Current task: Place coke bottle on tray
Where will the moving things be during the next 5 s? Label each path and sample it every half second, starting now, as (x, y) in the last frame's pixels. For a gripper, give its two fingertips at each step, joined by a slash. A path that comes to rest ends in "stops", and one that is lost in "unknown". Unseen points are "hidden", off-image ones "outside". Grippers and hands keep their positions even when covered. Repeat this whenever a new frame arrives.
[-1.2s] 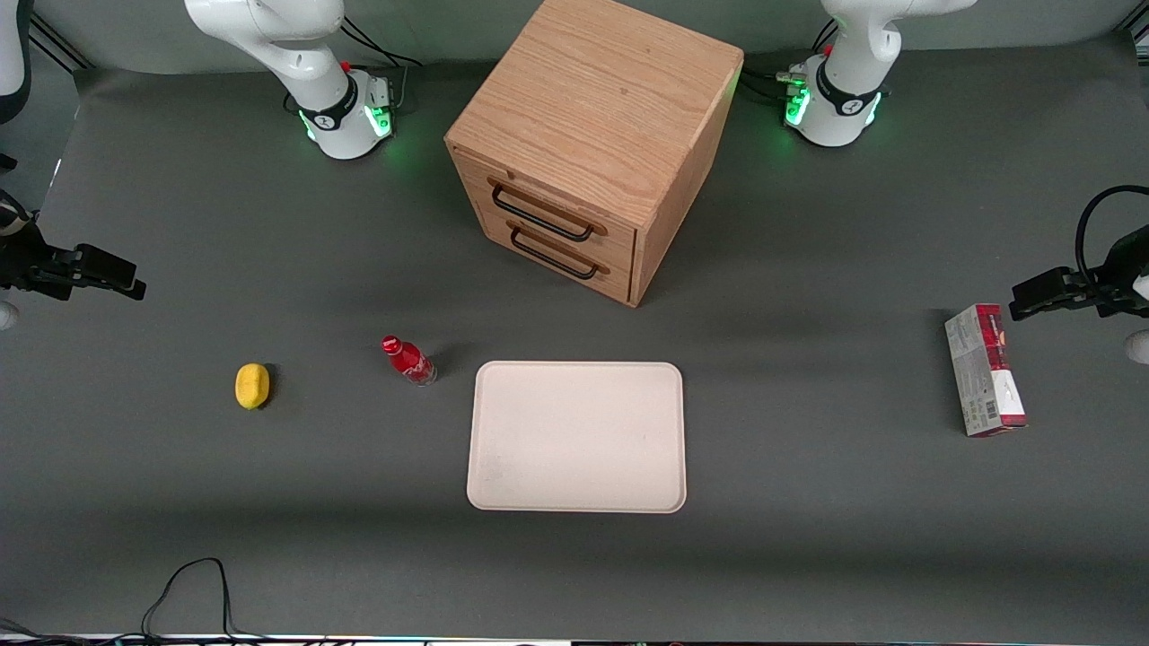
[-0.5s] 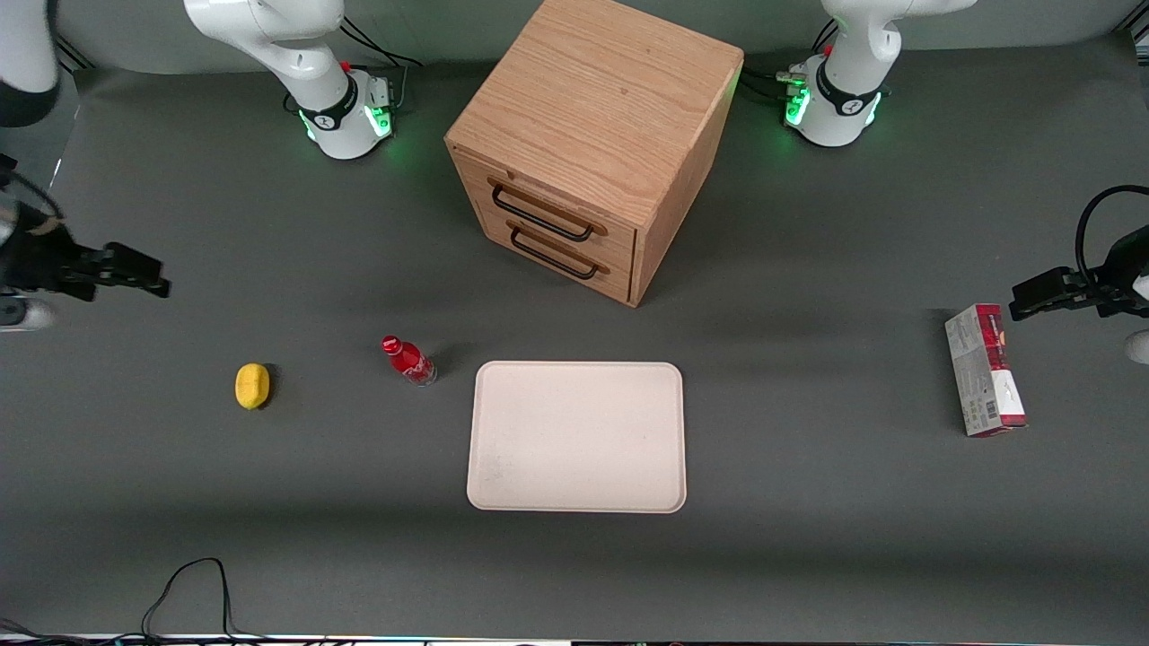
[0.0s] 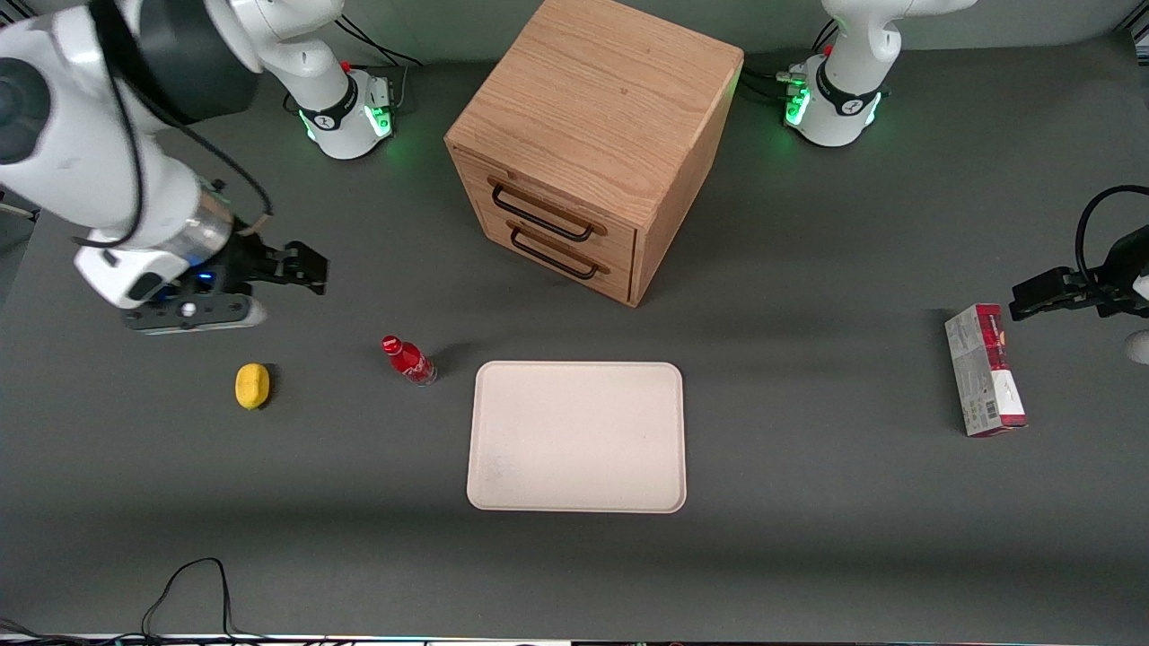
red coke bottle: (409, 361) (409, 361) (409, 361) (409, 361) (409, 361) (409, 362) (387, 351) (351, 328) (353, 334) (412, 375) (467, 408)
gripper: (254, 295)/(321, 289) (301, 309)/(365, 301) (347, 340)/(403, 334) (362, 350)/(414, 345) (366, 349)/(415, 345) (385, 350)/(402, 349) (370, 346)/(388, 345) (300, 295)/(322, 293) (305, 316)/(328, 314) (395, 352)/(418, 347) (441, 401)/(462, 396)

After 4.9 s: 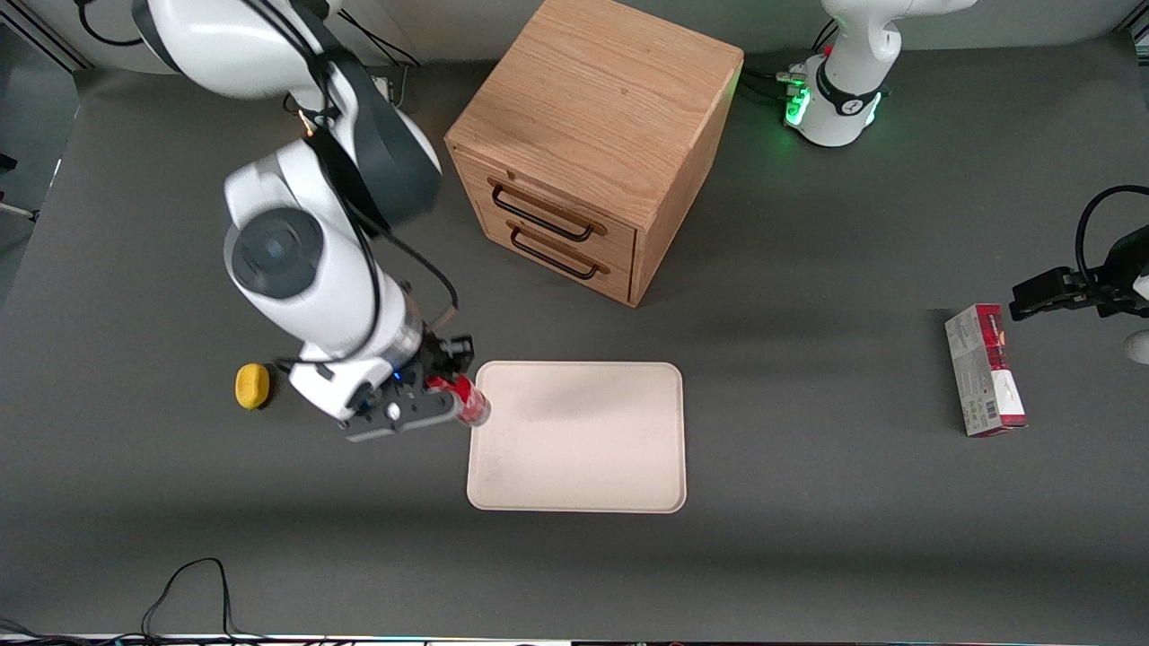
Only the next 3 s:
red coke bottle: (461, 398) (483, 437) stops
gripper: (432, 383)/(453, 378) (459, 427)/(478, 423) (466, 438)/(487, 433) (437, 434)/(495, 425) (332, 343)/(404, 334) (151, 308)/(223, 303) (90, 292)/(159, 290)

